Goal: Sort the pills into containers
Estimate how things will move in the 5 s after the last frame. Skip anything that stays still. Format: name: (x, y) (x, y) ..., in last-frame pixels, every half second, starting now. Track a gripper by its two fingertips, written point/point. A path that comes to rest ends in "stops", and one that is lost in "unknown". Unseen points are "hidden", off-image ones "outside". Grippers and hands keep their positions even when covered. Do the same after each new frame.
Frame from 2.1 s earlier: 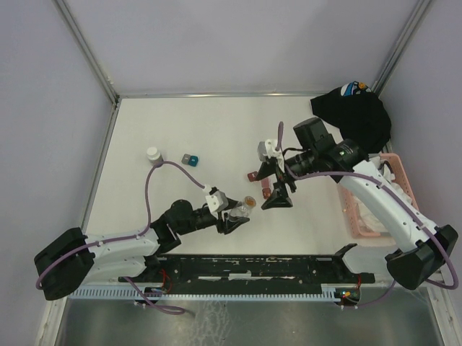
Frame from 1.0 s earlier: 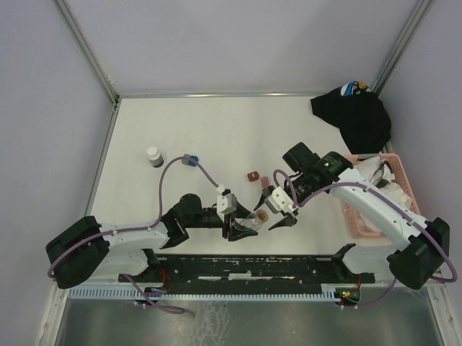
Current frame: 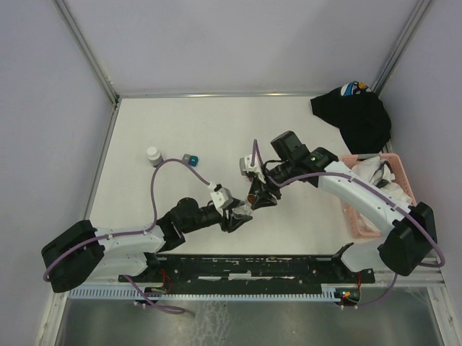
clear pill bottle with gold cap: (245, 207) (243, 202) (242, 201) (247, 212) (252, 216) (254, 218) (248, 211) (242, 204) (240, 198) (245, 208) (254, 216)
robot's left gripper: (246, 203)/(252, 215) (238, 194)/(246, 205) (242, 199)/(249, 210) (252, 215)/(254, 229) (259, 219)/(260, 232) (259, 219)/(260, 233) (255, 215)/(257, 228) (240, 200)/(247, 211) (240, 194)/(248, 205) (249, 210)/(253, 223) (259, 216)/(260, 230)
robot's right gripper: (251, 208)/(249, 196) (240, 199)/(243, 188) (252, 198)/(252, 176) (272, 225)/(256, 199) (271, 230)/(255, 207) (265, 224)/(255, 209) (260, 220)/(253, 208) (241, 201)/(243, 192) (244, 199)/(245, 179) (263, 215)/(252, 188) (271, 226)/(255, 201)

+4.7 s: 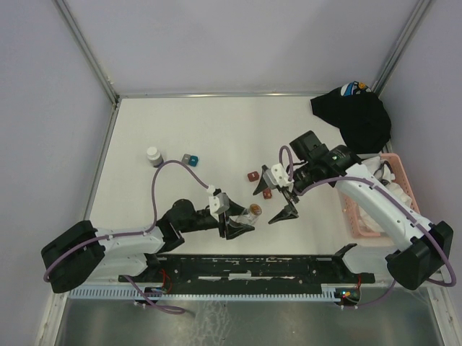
clear pill bottle with gold cap: (249, 215) (257, 217) (257, 217) (253, 209) (245, 198) (248, 202) (253, 208) (255, 209) (251, 205) (246, 201) (242, 199)
robot's left gripper: (252, 213)/(255, 227) (260, 216)/(261, 230) (260, 216)/(261, 229) (257, 211)/(259, 224) (244, 196)/(252, 206) (249, 198)/(255, 210) (257, 208)/(260, 221) (258, 208)/(261, 221) (254, 205)/(258, 218) (247, 200)/(253, 211) (243, 195)/(252, 207)
robot's right gripper: (268, 221)/(254, 194) (270, 226)/(255, 203) (266, 221)/(256, 205) (261, 215)/(255, 202) (245, 197)/(246, 188) (253, 200)/(251, 176) (265, 216)/(255, 194) (261, 214)/(254, 199) (256, 208)/(253, 196) (250, 202)/(249, 192) (245, 197)/(245, 188)

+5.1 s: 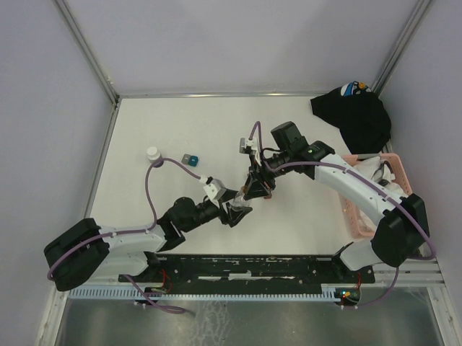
clear pill bottle with gold cap: (242, 198) (250, 192) (282, 162) (308, 157) (313, 161) stops
robot's left gripper: (241, 193)/(252, 207) (234, 190)/(247, 208) (224, 195)/(238, 212) (223, 196)/(237, 213) (222, 197)/(236, 213) (223, 198)/(237, 215) (235, 202)/(245, 223) (249, 197)/(258, 218) (252, 195)/(261, 214) (246, 203)/(254, 220) (246, 204)/(253, 222)
robot's right gripper: (244, 197)/(245, 188) (251, 188)/(253, 180) (282, 159)/(288, 152) (305, 153)/(314, 147) (310, 155)/(323, 149) (307, 150)/(325, 142) (284, 164)/(288, 160) (279, 174)/(281, 173) (276, 177)/(279, 176) (268, 176)/(273, 174) (263, 180)/(267, 181)

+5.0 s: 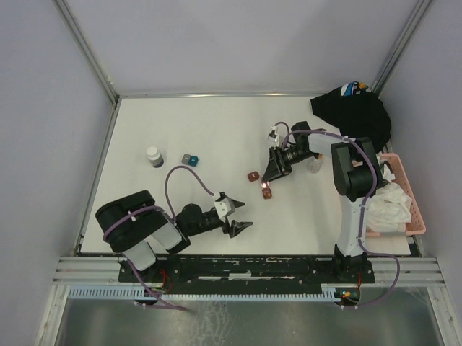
red pill box with hinged lid: (266, 189) (266, 189) (264, 189) (265, 184) (262, 174) (258, 162) (253, 160) (247, 164) (245, 166) stops
robot's left gripper: (245, 204)/(253, 222) (245, 205)/(252, 222) (245, 206)/(252, 223) (240, 204)/(249, 224) (230, 190)/(243, 208) (241, 182)/(257, 201) (244, 171)/(260, 185) (239, 167)/(254, 180) (238, 167)/(251, 177) (236, 166)/(248, 175) (238, 168)/(246, 173)
robot's right gripper: (263, 181)/(267, 181) (263, 182)/(264, 183) (262, 181)/(263, 182) (263, 178)/(263, 178) (262, 166)/(262, 166) (262, 150)/(262, 150) (258, 148)/(258, 148) (251, 154)/(251, 154) (248, 156)/(248, 156) stops

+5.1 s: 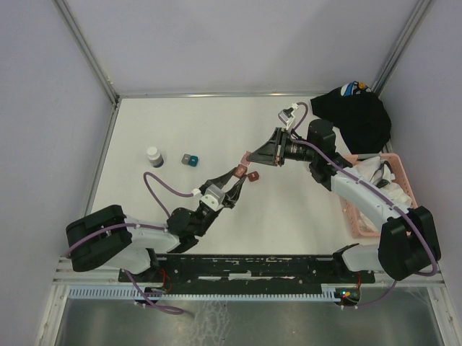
red pill box with hinged lid: (243, 166) (238, 167) (234, 170) (239, 176) (240, 180) (238, 186) (241, 191) stops
robot's left gripper: (238, 168)/(245, 173) (233, 171)/(241, 176) (229, 173)/(236, 179) (235, 178)/(242, 185) (237, 180)/(243, 187) (238, 182)/(244, 189) (241, 187)/(247, 194) (242, 188)/(247, 196) stops
robot's right gripper: (247, 158)/(248, 158) (247, 158)/(249, 159) (255, 159)/(255, 159) (249, 163)/(249, 163) (244, 168)/(244, 168) (241, 182)/(241, 182) (239, 187)/(239, 187) (241, 189)/(241, 189) (243, 188)/(243, 188) (244, 186)/(244, 186) (238, 194)/(238, 194)

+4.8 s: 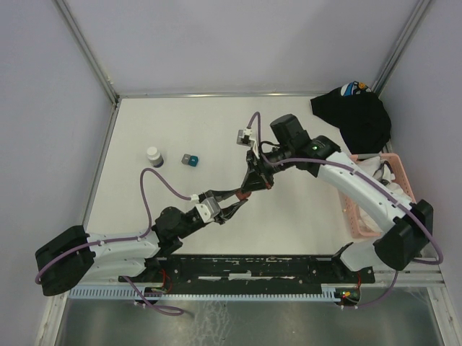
red pill box with hinged lid: (243, 193) (241, 194) (239, 192) (238, 192) (236, 189) (232, 187) (230, 185) (230, 184) (229, 183) (230, 184) (233, 183)
robot's left gripper: (243, 190)/(247, 198) (241, 190)/(246, 198) (239, 189)/(244, 197) (238, 187)/(243, 196) (237, 186)/(242, 194) (233, 181)/(238, 189) (231, 180)/(237, 187) (230, 179)/(237, 186) (229, 178)/(236, 185) (222, 174)/(240, 195) (217, 178)/(232, 193)
robot's right gripper: (240, 191)/(240, 191) (239, 194)/(240, 192) (242, 188)/(244, 181) (237, 187)/(239, 183) (235, 184)/(236, 183) (232, 184)/(233, 184) (231, 184)/(231, 185) (230, 183)/(231, 184) (230, 182)/(230, 183) (230, 181)/(230, 182) (236, 183)/(237, 184)

